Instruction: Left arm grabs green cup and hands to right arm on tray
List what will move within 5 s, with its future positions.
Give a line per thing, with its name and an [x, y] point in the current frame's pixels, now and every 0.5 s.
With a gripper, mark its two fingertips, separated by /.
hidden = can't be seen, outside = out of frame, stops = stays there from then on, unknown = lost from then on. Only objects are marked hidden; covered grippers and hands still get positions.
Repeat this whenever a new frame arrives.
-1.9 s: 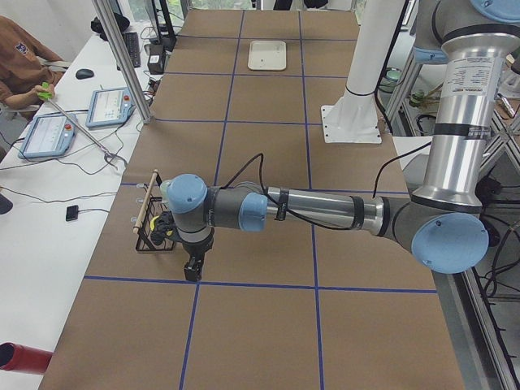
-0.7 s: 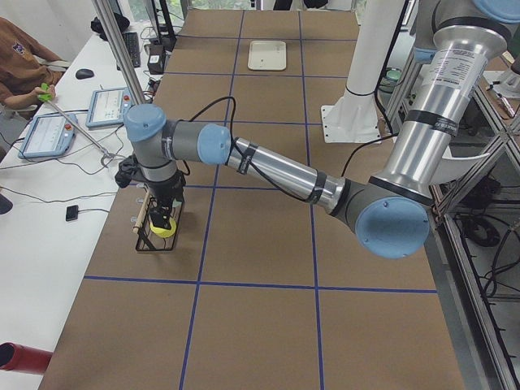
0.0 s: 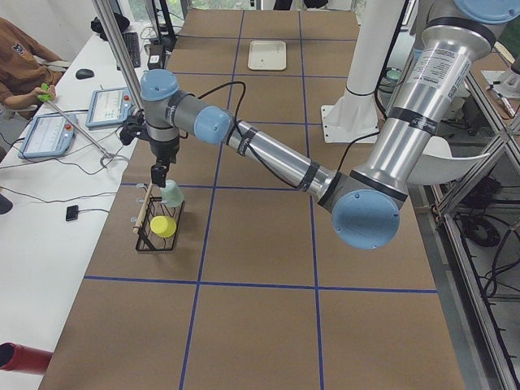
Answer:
robot's left gripper: [163, 186]/[173, 164] [166, 184]/[169, 161] [169, 182]/[170, 162] [169, 188]/[171, 169] [171, 192]/[173, 173] [172, 196]/[174, 178] [170, 200]/[173, 182] [170, 201]/[173, 183] [169, 199]/[172, 182] [168, 198]/[171, 182] [164, 196]/[166, 183]
robot's right gripper: [253, 5]/outside [250, 5]/outside [236, 7]/outside [222, 13]/[222, 5] [214, 24]/[216, 17] [211, 24]/[213, 18] [207, 23]/[209, 18] [204, 22]/[208, 19] stops

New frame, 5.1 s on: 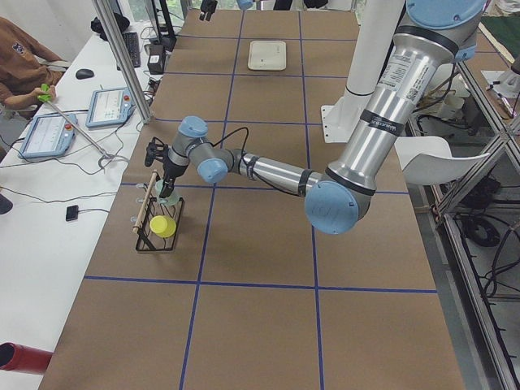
pale green cup: [167, 193] [167, 186] [166, 180] [165, 174] [160, 170] [157, 164] [162, 150] [179, 122] [196, 94] hidden hidden
robot's left gripper: [162, 197]/[164, 184] [155, 196]/[158, 182] [159, 188]/[162, 175] [159, 178]/[162, 164] [153, 174]/[155, 159] [150, 170]/[153, 156] [154, 156]/[157, 141] [167, 128]/[166, 112] [194, 97]/[189, 80] [219, 76]/[210, 60] [234, 56]/[224, 42]
robot's right gripper: [202, 19]/[207, 20] [204, 20]/[209, 20] [207, 19]/[212, 21] [211, 14]/[213, 17] [213, 11]/[214, 16] [222, 16]/[221, 20] [230, 29]/[229, 35] [234, 26]/[233, 36] [238, 23]/[239, 37] [248, 26]/[248, 44] [251, 32]/[251, 51]

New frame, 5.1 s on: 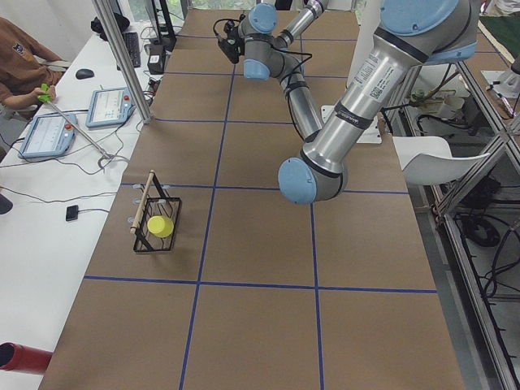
robot's left gripper: [238, 54]/[227, 40] [249, 49]/[237, 37] [251, 46]/[239, 34] [255, 46]/[243, 35] [255, 48]/[243, 37] [253, 50]/[241, 41] [254, 50]/[241, 41] [258, 50]/[245, 42] stops

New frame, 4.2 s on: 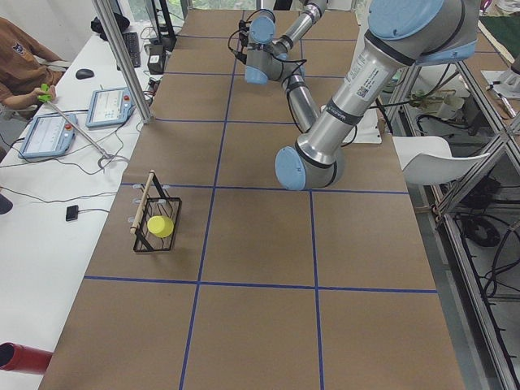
pale green cup: hidden hidden hidden hidden hidden hidden hidden [246, 46] [244, 46] [234, 44] [223, 41]
robot's left gripper: [260, 50]/[248, 41] [261, 50]/[248, 41] [261, 50]/[248, 41] [261, 49]/[249, 41] [262, 50]/[249, 41] [262, 51]/[249, 42] [263, 53]/[246, 41] [263, 54]/[246, 41] [263, 54]/[245, 42] [262, 55]/[245, 41] [252, 60]/[239, 42]
robot's right gripper: [252, 40]/[253, 57] [252, 42]/[252, 56] [252, 42]/[252, 55] [252, 42]/[252, 54] [252, 43]/[252, 53] [251, 45]/[251, 52] [251, 47]/[251, 49] [251, 48]/[251, 49] [247, 48]/[247, 49] [233, 45]/[233, 46] [217, 45]/[217, 46]

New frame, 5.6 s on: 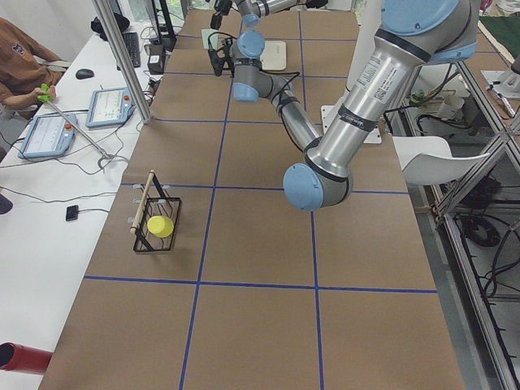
pale green cup: [210, 39] [224, 35] [237, 31] [247, 30] [254, 33] [257, 39] [261, 45] [263, 50] stops
robot's left gripper: [231, 76]/[224, 53] [203, 101]/[203, 77] [184, 137]/[190, 115] [189, 174]/[198, 153] [198, 198]/[209, 177] [207, 214]/[216, 192] [209, 217]/[217, 195] [208, 217]/[217, 195] [208, 217]/[216, 195] [208, 218]/[216, 196] [215, 228]/[225, 207]
robot's right gripper: [210, 37]/[210, 37] [219, 33]/[219, 33] [234, 25]/[234, 24] [248, 24]/[248, 23] [253, 26]/[253, 26] [257, 32]/[257, 32] [260, 39]/[260, 38] [261, 43]/[261, 42] [263, 43]/[262, 40] [261, 34]/[260, 29] [251, 17]/[250, 11]

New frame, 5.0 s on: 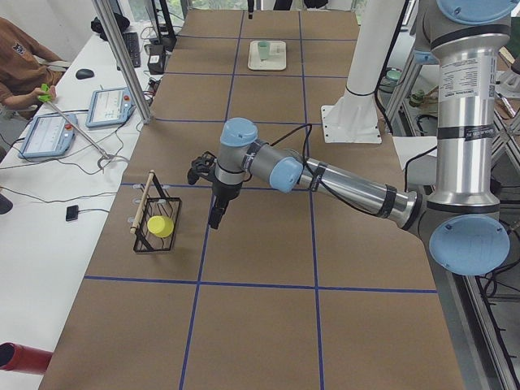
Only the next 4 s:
robot's left gripper: [214, 227]/[224, 206] [224, 249]/[237, 227] [232, 273]/[243, 246] [238, 289]/[248, 260] [238, 290]/[247, 262] stops
robot's right gripper: [251, 18]/[250, 12] outside outside [261, 3]/outside stops

